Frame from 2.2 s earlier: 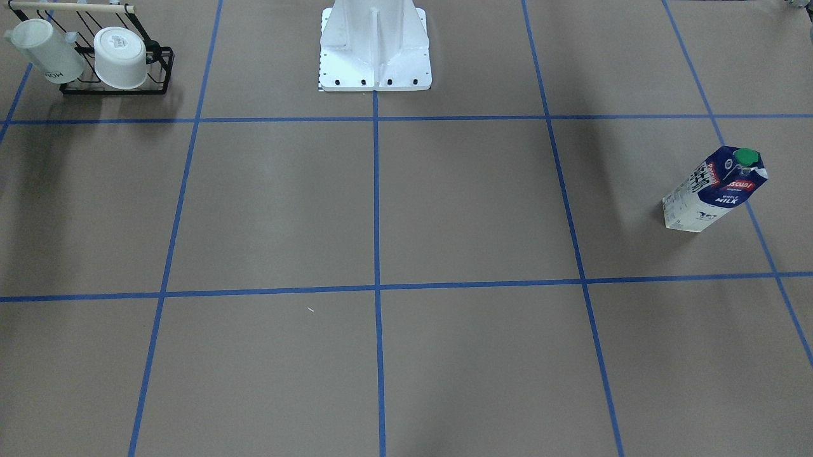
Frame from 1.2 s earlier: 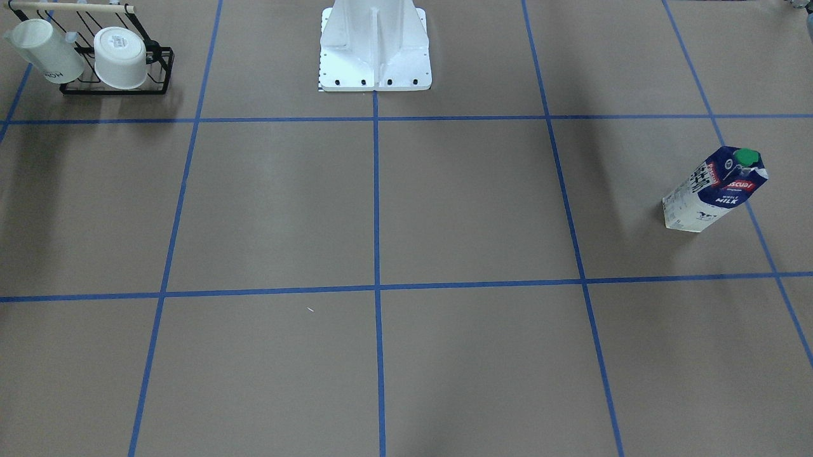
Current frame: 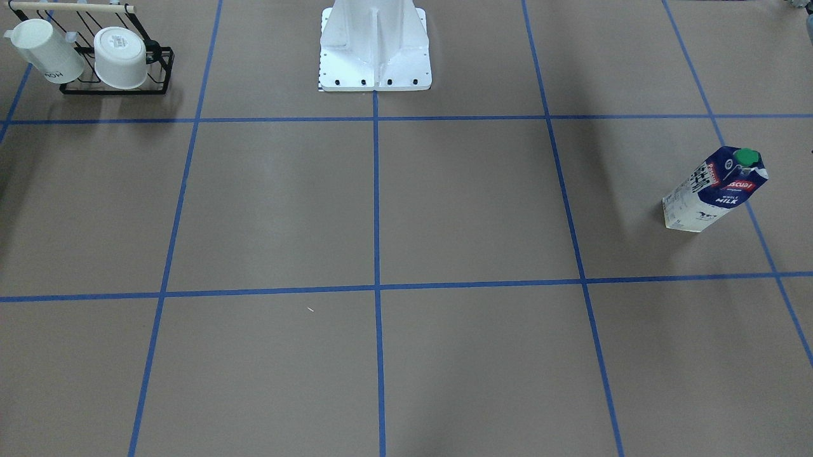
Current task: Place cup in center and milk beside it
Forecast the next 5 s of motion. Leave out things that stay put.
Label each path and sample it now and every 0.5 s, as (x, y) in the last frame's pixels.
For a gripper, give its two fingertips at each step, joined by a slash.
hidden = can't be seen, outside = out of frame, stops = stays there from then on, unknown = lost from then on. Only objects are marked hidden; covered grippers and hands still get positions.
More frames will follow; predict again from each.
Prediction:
white mug with grey interior: hidden hidden hidden hidden hidden hidden hidden (331, 240) (364, 258) (371, 261) (371, 261)
robot's left gripper: outside outside outside outside outside outside outside outside outside outside/(804, 180) (808, 170)/(757, 170)
robot's right gripper: outside outside outside outside outside outside (200, 219)/(180, 223) (324, 236)/(306, 239) (350, 250)/(331, 251) (352, 254)/(298, 253) (288, 241)/(234, 240)

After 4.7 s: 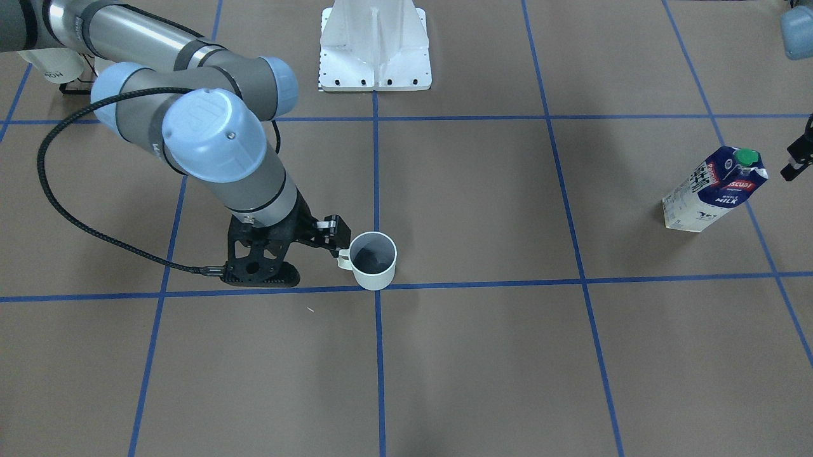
blue and white milk carton: (713, 190) (713, 190) (713, 190) (710, 190) (687, 192) (591, 201) (496, 211) (468, 219) (441, 228) (428, 232) (428, 232)
robot's left gripper: outside/(789, 179) (793, 171)/(742, 170) (764, 176)/(714, 173) (764, 174)/(717, 169) (734, 172)/(709, 169) (679, 181)/(649, 179) (521, 190)/(494, 190) (456, 201)/(428, 201) (457, 207)/(409, 206) (474, 198)/(416, 197) (591, 188)/(533, 183)
robot's right gripper: (334, 251)/(280, 250) (277, 240)/(224, 238) (264, 241)/(212, 239) (259, 241)/(208, 238) (217, 233)/(165, 231) (126, 221)/(71, 223) (68, 215)/(9, 218) (52, 212)/outside (50, 212)/outside (46, 212)/outside (6, 210)/outside

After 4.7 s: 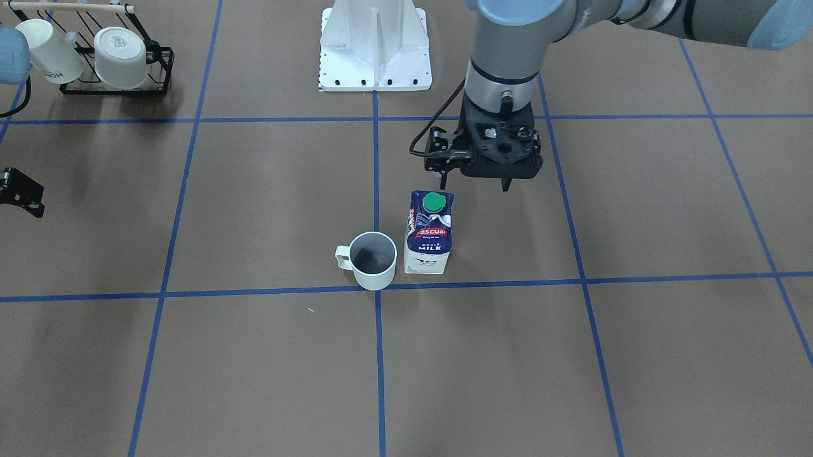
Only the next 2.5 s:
robot's left gripper: (500, 192)/(443, 190) (642, 191)/(583, 185) (807, 198)/(749, 187) outside/(804, 180) stops
robot's right gripper: (40, 213)/outside outside outside outside outside outside

